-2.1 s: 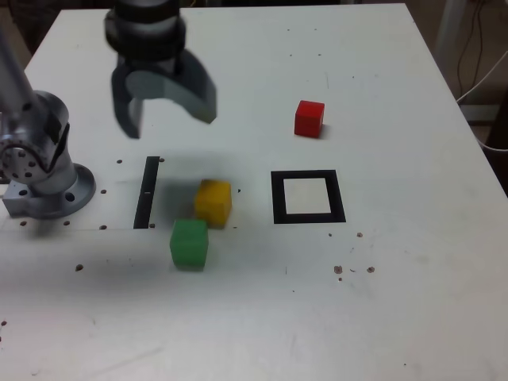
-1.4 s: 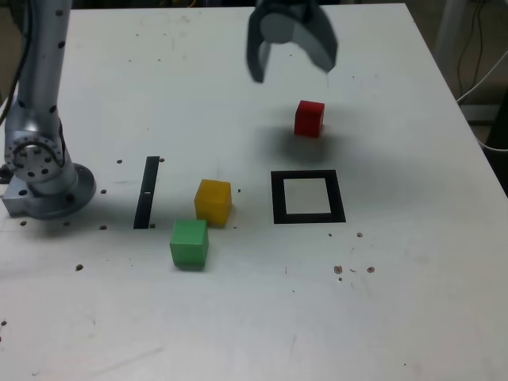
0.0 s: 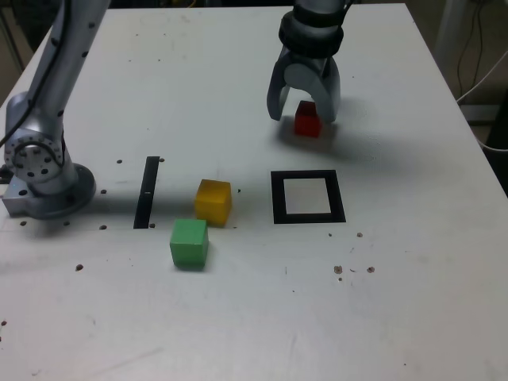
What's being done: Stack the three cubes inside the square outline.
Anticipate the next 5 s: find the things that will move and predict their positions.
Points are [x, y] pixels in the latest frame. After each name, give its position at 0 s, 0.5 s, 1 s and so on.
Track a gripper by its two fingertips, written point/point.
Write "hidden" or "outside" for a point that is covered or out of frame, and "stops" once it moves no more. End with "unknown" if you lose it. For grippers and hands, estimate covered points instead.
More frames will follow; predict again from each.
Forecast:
red cube: [310, 119] [307, 119] [304, 118] [299, 133] [294, 147] [293, 162] [301, 176] [303, 180] stops
gripper: [326, 129]/[286, 116] [323, 130]/[294, 120] [315, 125]/[298, 120] [314, 122]/[298, 117] [300, 151]/[283, 146] [305, 168]/[287, 164] [311, 182]/[293, 180] [316, 184]/[293, 182] [339, 190]/[292, 184] [349, 170]/[280, 165] [286, 127]/[217, 115]

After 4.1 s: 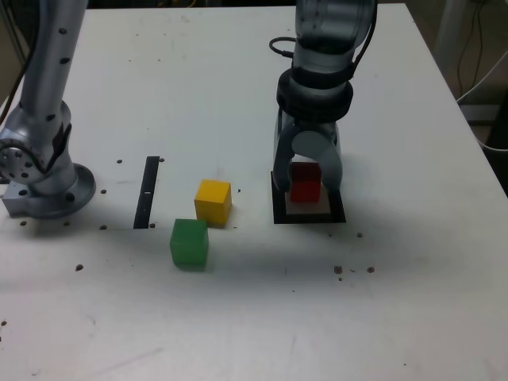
yellow cube: [213, 202] [213, 202] [213, 202] [213, 202] [213, 202] [213, 202] [213, 202] [217, 202] [220, 193] [251, 164] [271, 157]
gripper: [351, 189]/[291, 181] [344, 160]/[274, 155] [277, 133]/[209, 119] [266, 182]/[198, 167] [254, 199]/[194, 181] [250, 205]/[194, 187] [242, 213]/[195, 197] [235, 212]/[208, 203] [223, 199]/[212, 196] [243, 165]/[231, 161] [300, 152]/[288, 149]

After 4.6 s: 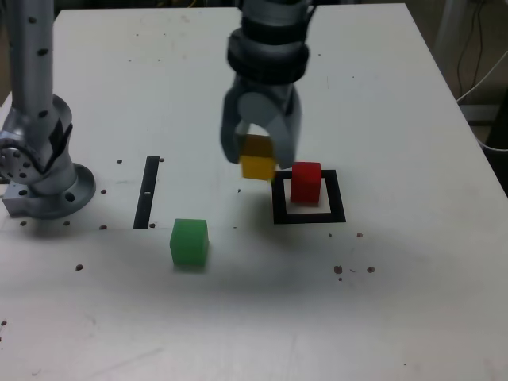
yellow cube: [258, 157] [274, 156] [290, 156] [306, 155] [306, 160] stops
gripper: [259, 161]/[246, 158] [299, 152]/[287, 149] [305, 160]/[292, 157] [308, 159]/[295, 156] [325, 169]/[294, 161] [356, 174]/[289, 156] [342, 157]/[272, 141] [261, 198]/[187, 175] [223, 259]/[149, 236] [219, 257]/[154, 239] [193, 258]/[170, 251]

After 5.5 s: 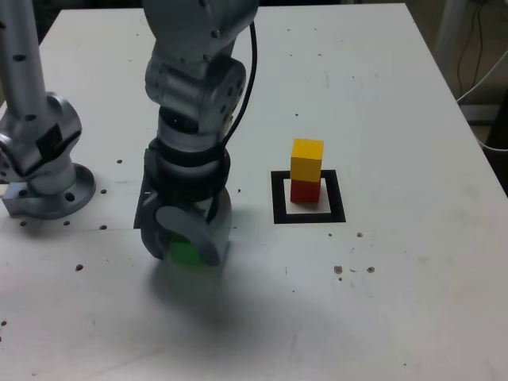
green cube: [189, 242] [183, 223] [226, 132] [288, 108] [301, 119] [302, 126] [304, 129] [305, 133] [307, 135] stops
gripper: [187, 251]/[176, 248] [181, 232]/[172, 230] [220, 134]/[212, 131] [294, 118]/[286, 116] [295, 130]/[286, 128] [298, 138]/[289, 135] [304, 142]/[291, 138] [318, 153]/[290, 144] [359, 162]/[289, 140] [355, 139]/[280, 121] [293, 96]/[215, 83]

